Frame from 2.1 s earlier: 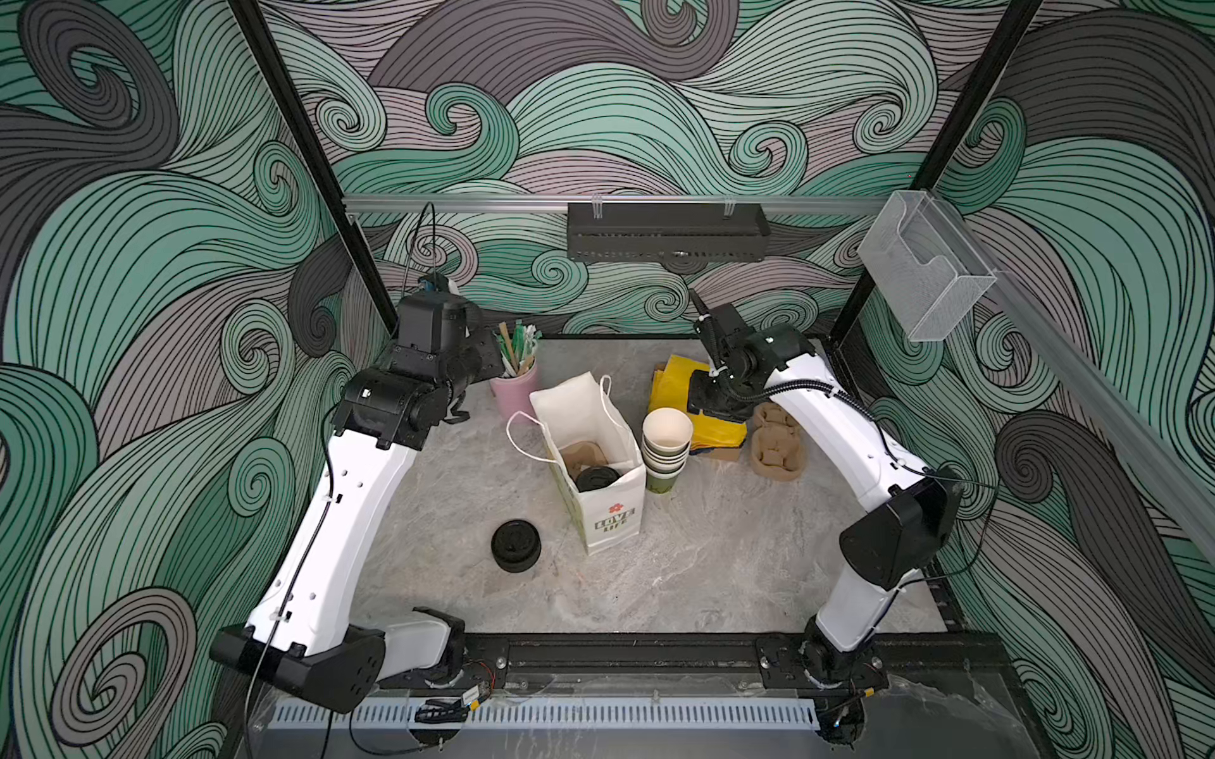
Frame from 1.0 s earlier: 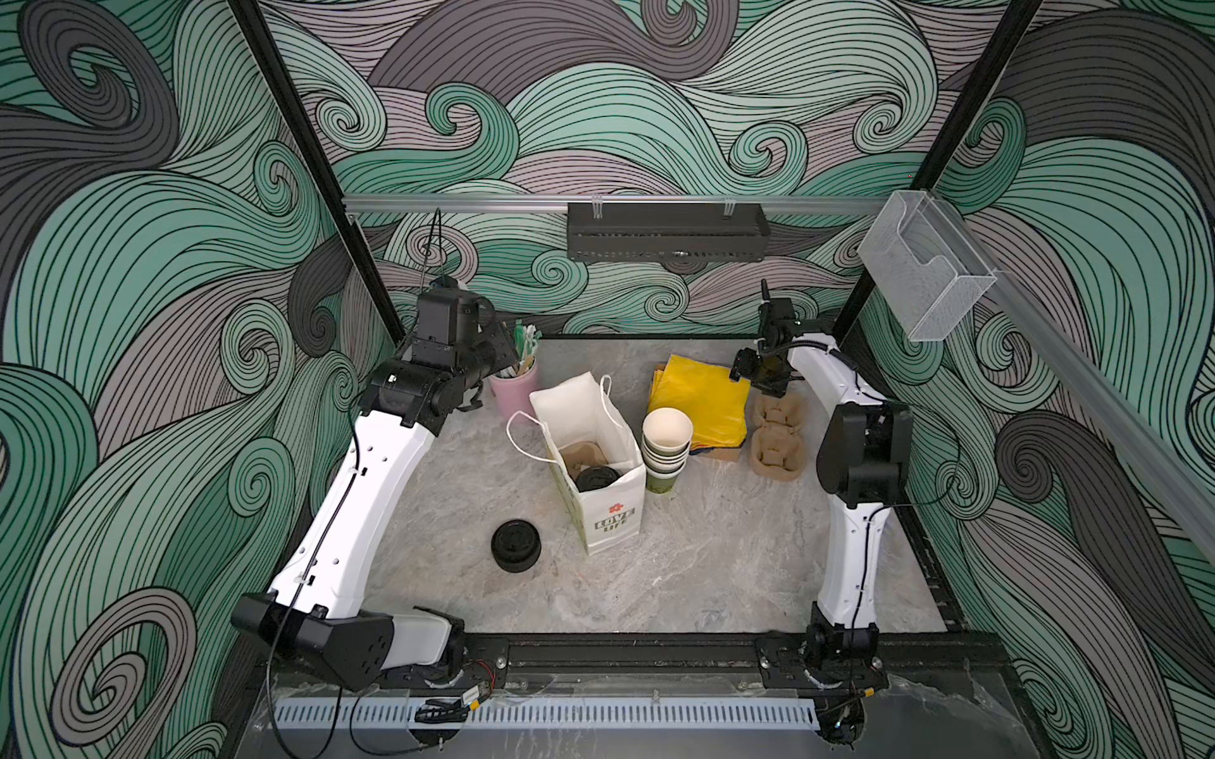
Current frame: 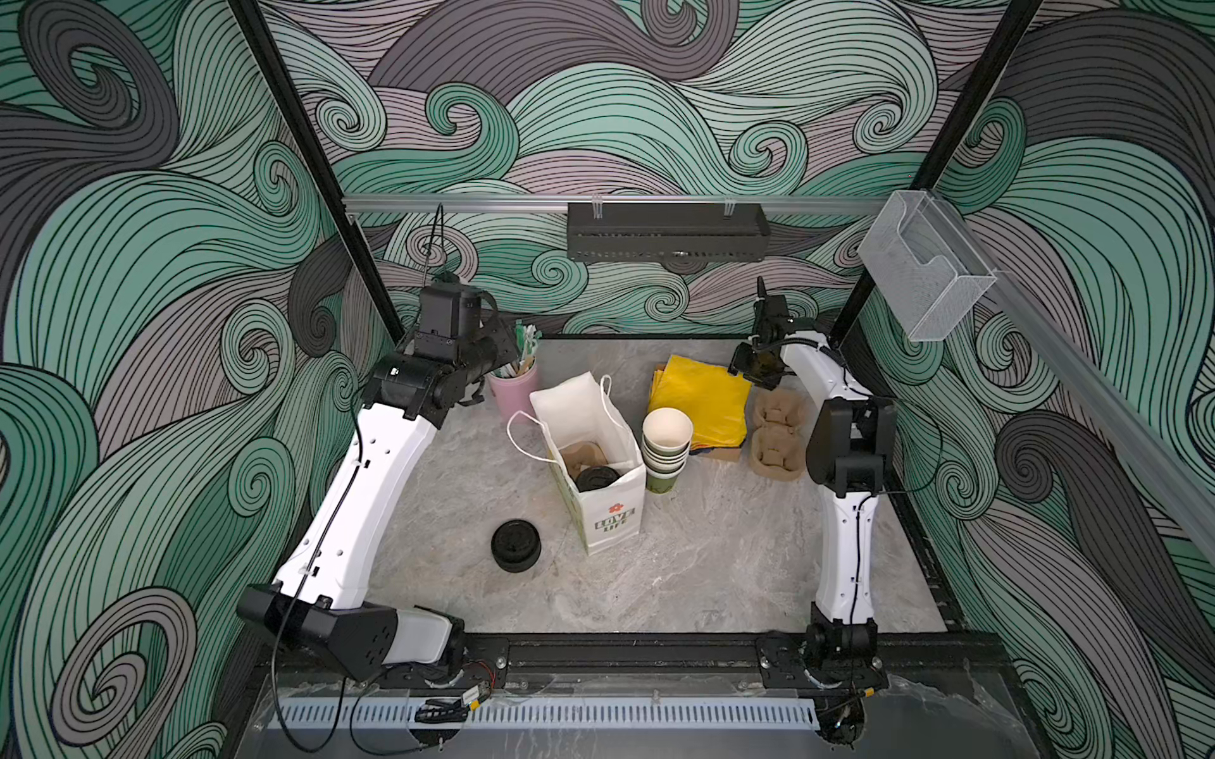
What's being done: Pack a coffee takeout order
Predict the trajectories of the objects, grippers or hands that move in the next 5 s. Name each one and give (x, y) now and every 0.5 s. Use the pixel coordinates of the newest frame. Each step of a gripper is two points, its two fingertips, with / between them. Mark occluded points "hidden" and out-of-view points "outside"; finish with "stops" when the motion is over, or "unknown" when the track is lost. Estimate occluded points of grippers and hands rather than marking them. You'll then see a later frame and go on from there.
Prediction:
yellow napkin: (701, 400) (701, 400) (701, 400) (701, 400) (702, 398) (723, 392) (752, 357) (739, 384) (742, 441) (755, 493) (741, 526)
robot's left gripper: (490, 343)/(512, 332) (491, 342)/(513, 331) (491, 341)/(513, 331) (492, 342)/(514, 332) (491, 339)/(513, 329) (503, 322)/(525, 316) (569, 291)/(593, 298) (649, 317)/(670, 337) (708, 369)/(720, 398) (740, 445)/(744, 478) (726, 499)/(727, 507)
robot's right gripper: (733, 372)/(756, 382) (733, 375)/(755, 385) (735, 371)/(748, 377) (741, 371)/(742, 371) (741, 370)/(742, 370) (755, 343)/(756, 344) (771, 309)/(771, 309) (752, 342)/(753, 342) (769, 416)/(769, 415) (759, 460)/(760, 459) (750, 479)/(750, 479)

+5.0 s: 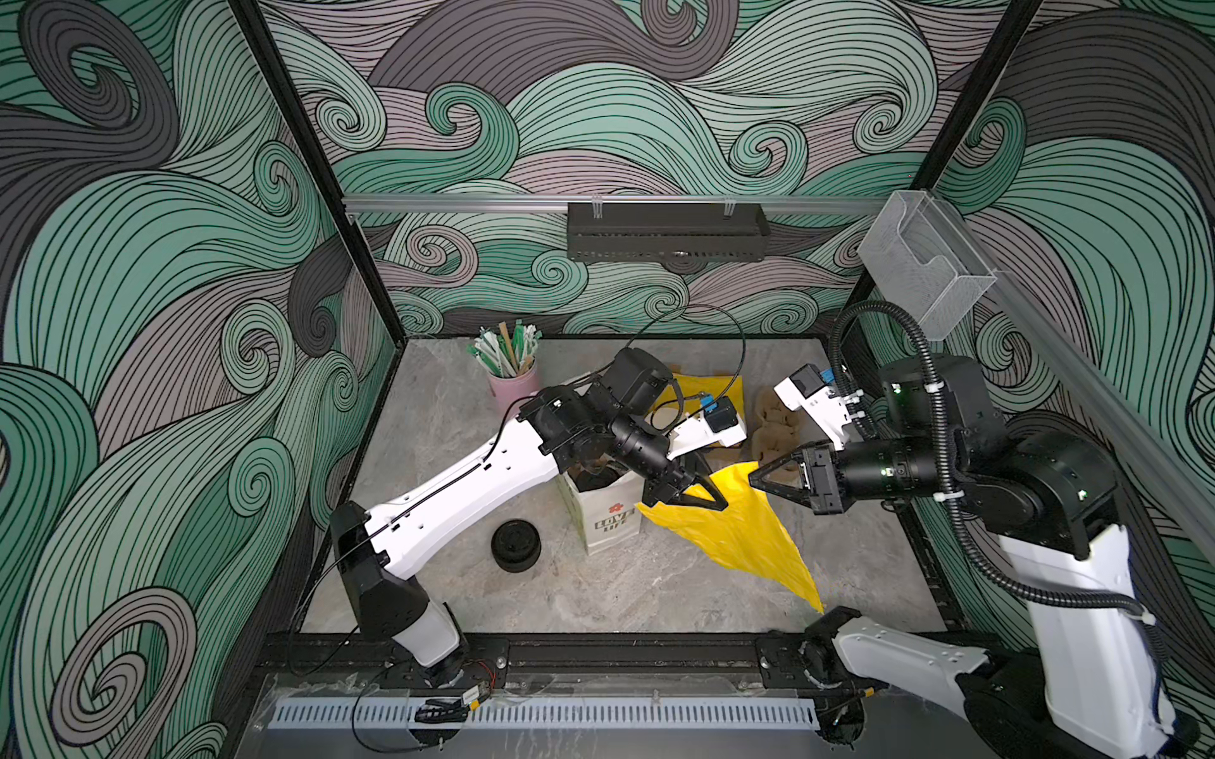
yellow napkin: (738, 528) (723, 498) (691, 451) (699, 419) (699, 427) (705, 440) (687, 450) (609, 462) (599, 474) (595, 483) (598, 488)
robot's left gripper: (725, 502)/(725, 507) (716, 503)/(717, 505) (704, 443)/(705, 444) (712, 400)/(713, 400) (722, 389)/(723, 389) (701, 383)/(722, 381) (573, 349)/(607, 344) (457, 394)/(491, 381) (547, 429)/(578, 456) (582, 462)/(603, 492) (594, 481)/(601, 492)
robot's right gripper: (749, 480)/(749, 479) (743, 472)/(762, 464) (777, 468)/(806, 455) (716, 465)/(738, 461) (695, 456)/(704, 454) (705, 455)/(706, 455) (690, 441)/(690, 441) (606, 447)/(606, 447) (594, 465)/(594, 464) (593, 482)/(593, 481) (590, 474)/(590, 473)

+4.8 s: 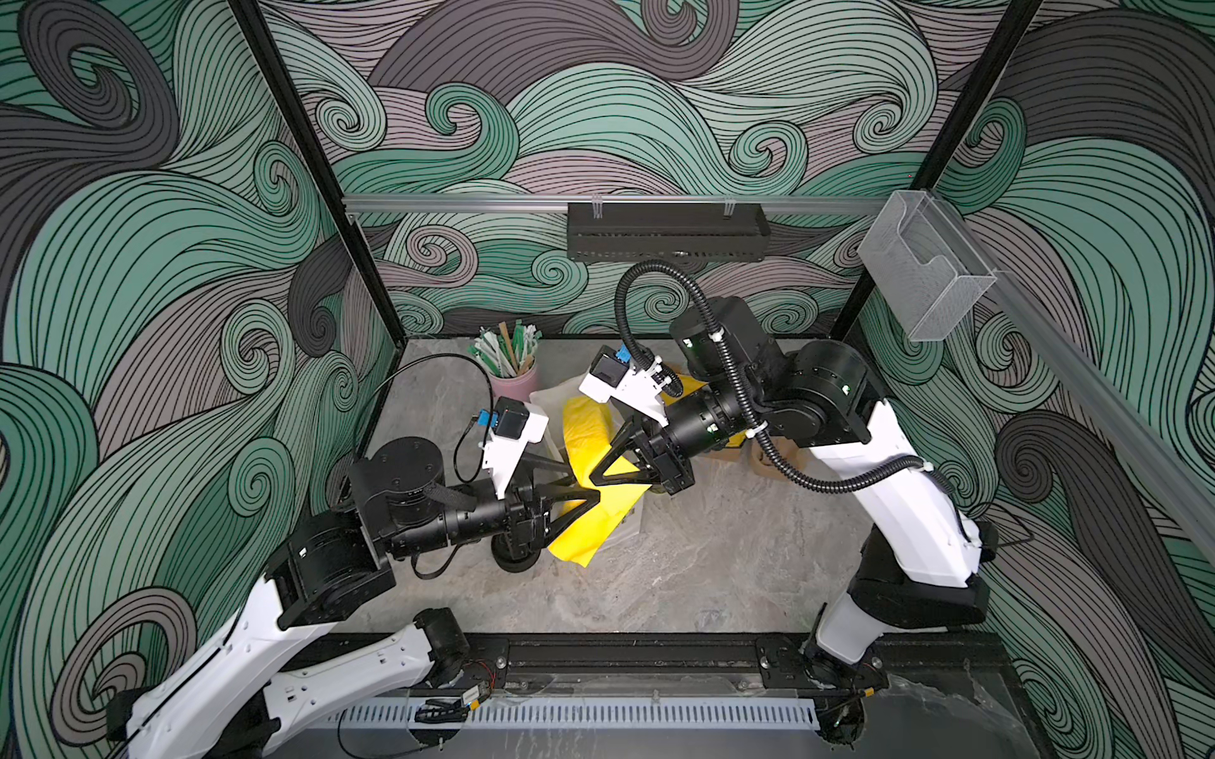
yellow napkin: (596, 484) (601, 493) (591, 468) (579, 436) (580, 423) (582, 418) (585, 423) (583, 430) (588, 450) stops
robot's left gripper: (588, 473)/(603, 494) (600, 489)/(601, 490) (591, 476)/(592, 477) (573, 424)/(575, 424) (565, 414)/(567, 414) (587, 408)/(589, 409) (585, 420)/(587, 420) (579, 429)/(591, 428) (558, 402)/(584, 400) (428, 399)/(462, 388) (384, 461)/(426, 439)
robot's right gripper: (593, 480)/(593, 479) (584, 473)/(585, 472) (584, 477)/(595, 443) (635, 459)/(661, 419) (666, 453)/(697, 422) (677, 451)/(709, 424) (678, 452)/(710, 425) (677, 452)/(709, 426) (677, 454)/(709, 430) (748, 437)/(791, 446) (803, 447)/(848, 465)

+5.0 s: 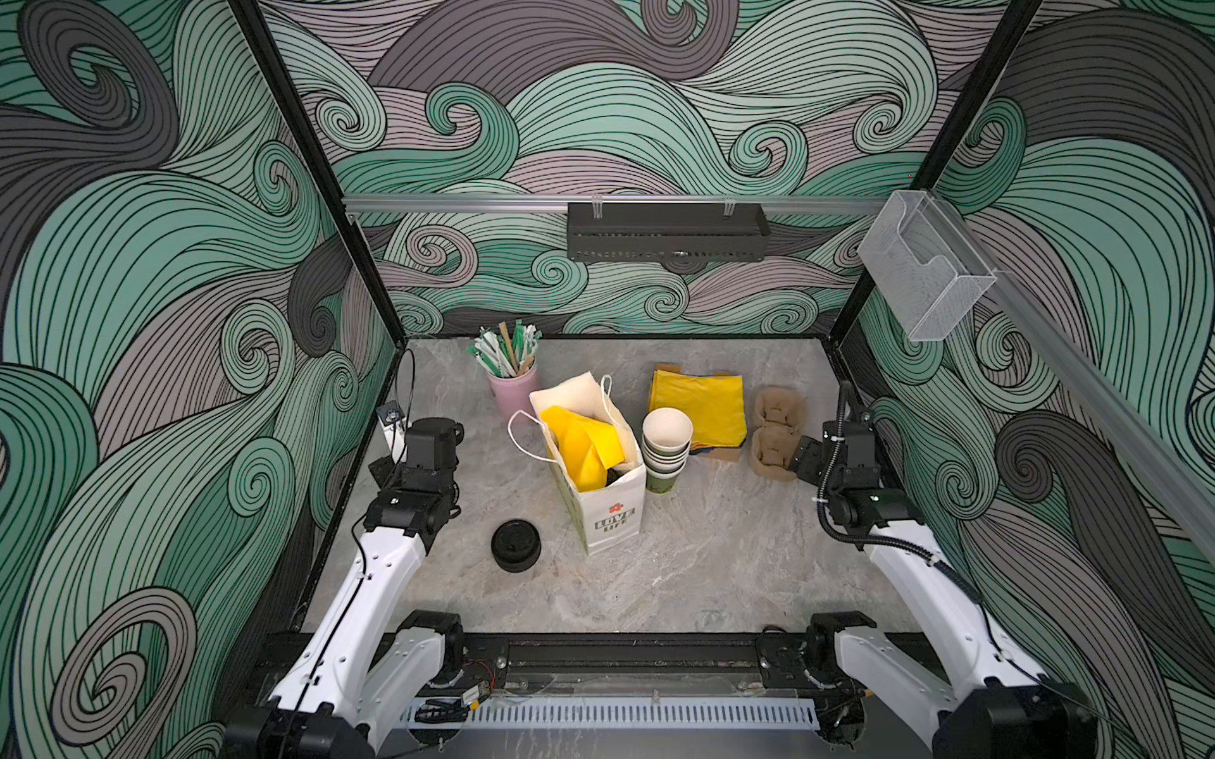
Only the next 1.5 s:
robot's left gripper: (384, 461)/(426, 439) (404, 466)/(448, 448) (431, 448)/(473, 438) (431, 447)/(477, 437)
robot's right gripper: (803, 447)/(848, 465) (764, 434)/(806, 439) stops

